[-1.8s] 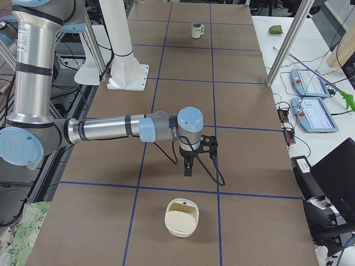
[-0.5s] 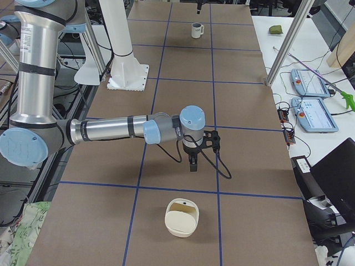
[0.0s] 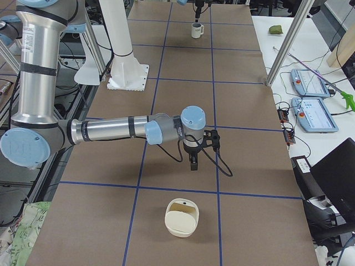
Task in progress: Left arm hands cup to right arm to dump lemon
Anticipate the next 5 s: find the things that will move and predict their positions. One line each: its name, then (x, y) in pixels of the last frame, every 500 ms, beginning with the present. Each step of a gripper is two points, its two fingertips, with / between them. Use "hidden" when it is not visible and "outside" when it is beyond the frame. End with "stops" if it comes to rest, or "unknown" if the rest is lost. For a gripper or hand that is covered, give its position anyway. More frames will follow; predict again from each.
white mug: (197, 30) (198, 31) (200, 33) (202, 35) (208, 43) (214, 51) (219, 59) (220, 60) (217, 62) (212, 64) (208, 65)
robot's left gripper: (198, 19)/(196, 23) (197, 23)/(195, 27) (199, 28)/(198, 29) (203, 30)/(203, 31) (209, 36)/(209, 36) (213, 46)/(213, 46) (217, 55)/(217, 55) (218, 56)/(218, 56) (217, 56)/(218, 57) (213, 58)/(213, 58) (207, 60)/(208, 61)
robot's right gripper: (192, 150)/(193, 168) (192, 150)/(193, 167) (194, 147)/(197, 164) (199, 139)/(203, 156) (203, 135)/(208, 152) (208, 119)/(215, 133) (208, 94)/(214, 105) (203, 77)/(210, 87) (194, 68)/(200, 77) (193, 66)/(198, 75) (194, 66)/(199, 74)

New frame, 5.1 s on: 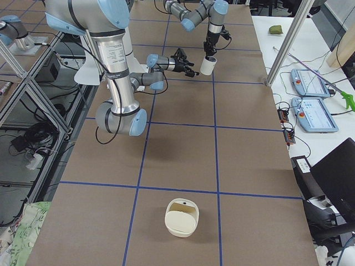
white mug: (208, 65) (206, 67) (203, 68) (201, 68) (200, 69) (199, 69) (198, 69) (199, 69) (202, 78) (205, 95) (201, 118)
robot's left gripper: (207, 61)/(207, 61) (202, 62)/(202, 63) (201, 63)/(201, 63) (199, 64)/(199, 64) (196, 64)/(197, 64) (195, 64)/(196, 64) (195, 64)/(195, 65) (196, 58)/(199, 62) (203, 47)/(209, 52) stops
robot's right gripper: (194, 66)/(199, 74) (195, 67)/(200, 75) (196, 67)/(200, 76) (196, 67)/(201, 75) (197, 68)/(201, 76) (197, 68)/(201, 76) (197, 69)/(201, 76) (198, 69)/(202, 76) (202, 73)/(206, 81) (207, 89)/(211, 99) (204, 113)/(207, 126)

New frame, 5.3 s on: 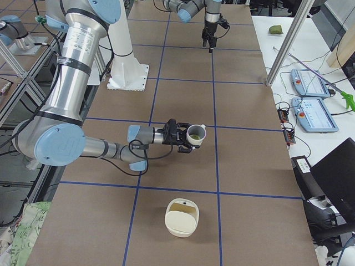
white mug: (196, 136) (194, 150) (192, 165) (191, 177) (191, 182) (189, 187) (188, 191) (193, 187) (207, 172) (222, 157) (234, 133)
yellow lemon: (195, 137) (192, 151) (190, 165) (189, 175) hidden hidden hidden hidden hidden hidden (187, 212)
robot's left gripper: (205, 48)/(210, 53) (204, 48)/(210, 54) (204, 49)/(210, 55) (204, 50)/(209, 56) (205, 50)/(210, 56) (207, 48)/(213, 54) (211, 45)/(216, 50) (214, 41)/(220, 47) (215, 41)/(220, 47) (216, 42)/(221, 48) (220, 40)/(225, 46)
robot's right gripper: (199, 132)/(200, 146) (192, 153)/(192, 170) (192, 163)/(190, 181) (197, 166)/(193, 181) (199, 174)/(194, 183) (198, 182)/(192, 185) (196, 191)/(190, 188) (197, 194)/(192, 187) (203, 187)/(198, 180) (224, 161)/(216, 164) (245, 123)/(239, 137)

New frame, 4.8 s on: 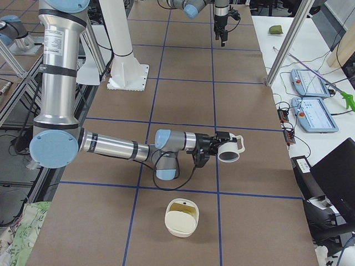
white mug: (230, 149) (240, 114) (228, 87) (220, 75) (213, 66) stops
robot's left gripper: (218, 41)/(223, 47) (222, 41)/(227, 47) (222, 43)/(228, 49) (217, 45)/(222, 51) (211, 48)/(217, 55) (208, 53)/(212, 59) (208, 55)/(211, 59) (208, 56)/(211, 60) stops
robot's right gripper: (237, 141)/(229, 150) (244, 106)/(242, 121) (229, 83)/(230, 95) (217, 70)/(218, 79) (214, 65)/(215, 74) stops

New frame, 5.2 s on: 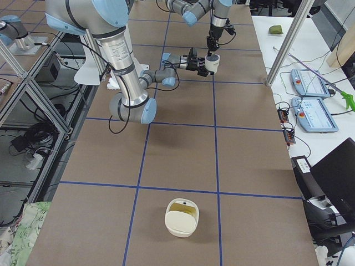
white mug: (212, 64) (216, 55) (219, 47) (214, 37) (209, 31) (204, 30) (198, 29) stops
robot's left gripper: (209, 56)/(209, 57) (212, 51)/(213, 51) (215, 39)/(216, 39) (212, 31)/(212, 31) (209, 22)/(209, 23) (201, 21)/(201, 21) (198, 21)/(198, 22) (201, 15)/(199, 20) (208, 2)/(207, 7) outside/(209, 1) outside/(208, 1)
robot's right gripper: (213, 65)/(214, 74) (211, 70)/(212, 79) (211, 74)/(213, 82) (225, 84)/(229, 93) (236, 104)/(240, 116) (233, 120)/(238, 135) (230, 122)/(235, 137) (225, 126)/(229, 142) (220, 139)/(225, 156) (214, 149)/(221, 167) (201, 158)/(206, 177)

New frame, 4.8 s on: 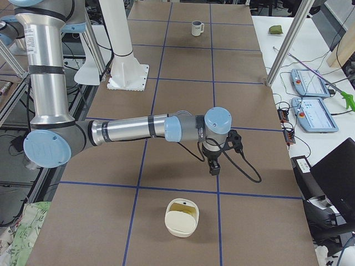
robot's left gripper: outside/(208, 1) outside/(208, 1) outside/(206, 1) outside/(205, 1) outside outside/(203, 0) outside/(201, 3) stops
robot's right gripper: (206, 153)/(212, 172) (198, 160)/(203, 179) (196, 155)/(201, 174) (197, 149)/(204, 166) (195, 152)/(202, 170) (189, 154)/(194, 172) (188, 158)/(193, 176) (188, 159)/(190, 177) (188, 159)/(190, 178) (189, 162)/(191, 180) (189, 162)/(192, 180)

